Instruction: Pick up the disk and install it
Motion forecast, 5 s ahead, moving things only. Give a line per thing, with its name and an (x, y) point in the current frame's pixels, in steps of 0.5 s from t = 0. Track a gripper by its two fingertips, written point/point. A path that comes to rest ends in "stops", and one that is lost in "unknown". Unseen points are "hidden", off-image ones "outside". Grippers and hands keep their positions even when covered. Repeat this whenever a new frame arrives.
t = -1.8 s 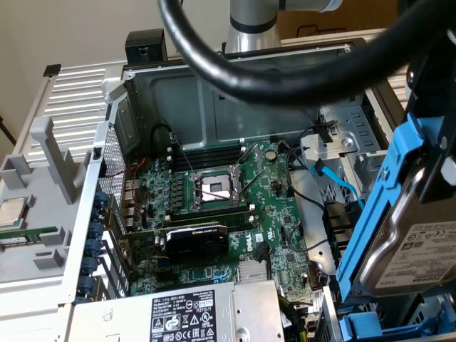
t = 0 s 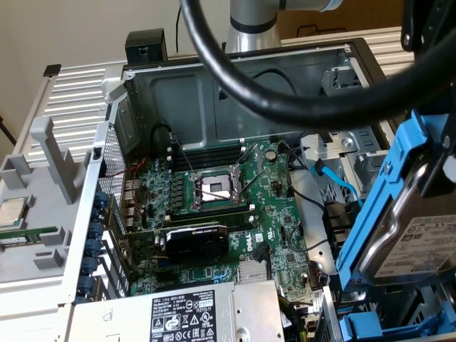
hard drive in blue caddy: (432, 204) (431, 204) (430, 204) (429, 205) (427, 205) (425, 202) (423, 201) (424, 206) stops
black robot gripper: (442, 194)/(435, 177) (442, 194)/(434, 176) (440, 195)/(433, 177) (438, 197)/(430, 179) (437, 197)/(429, 179) (433, 193)/(425, 175) (431, 190)/(423, 172) stops

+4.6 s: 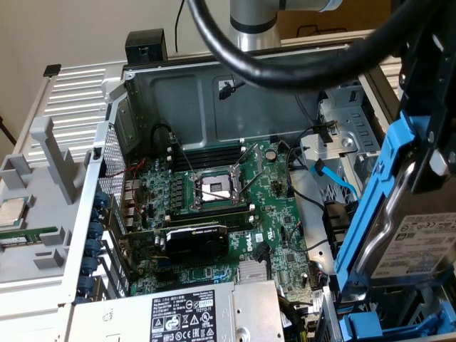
hard drive in blue caddy: (423, 204) (422, 206) (422, 208) (421, 210) (420, 211) (419, 213) stops
black robot gripper: (430, 191)/(423, 173) (429, 194)/(421, 176) (427, 196)/(419, 179) (426, 199)/(418, 181) (425, 201)/(417, 183) (424, 203)/(417, 185) (424, 204)/(416, 186) stops

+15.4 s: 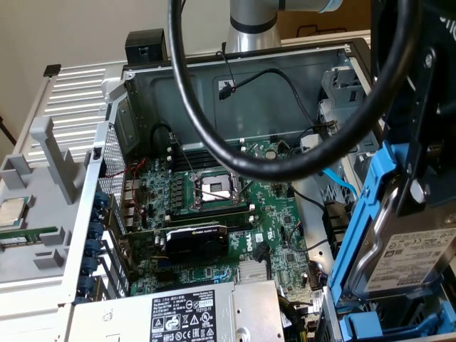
hard drive in blue caddy: (410, 221) (411, 221) (413, 222) (414, 222) (415, 221) (418, 219) (418, 218) stops
black robot gripper: (414, 214)/(406, 196) (416, 214)/(408, 197) (418, 214)/(410, 196) (420, 213)/(412, 195) (421, 213)/(413, 195) (425, 210)/(417, 192) (426, 208)/(418, 190) stops

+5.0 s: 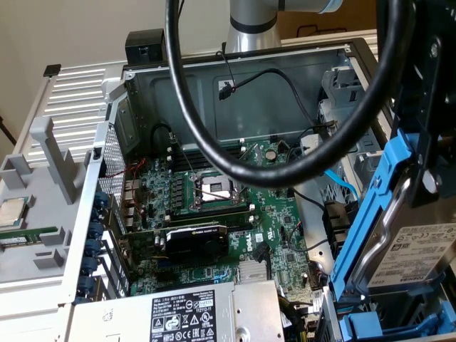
black robot gripper: (426, 204)/(418, 187) (427, 203)/(419, 186) (428, 202)/(420, 185) (428, 202)/(420, 184) (426, 201)/(418, 183) (425, 201)/(417, 183) (424, 200)/(415, 182) (423, 199)/(414, 182) (419, 199)/(410, 182) (416, 201)/(407, 183) (413, 203)/(405, 185)

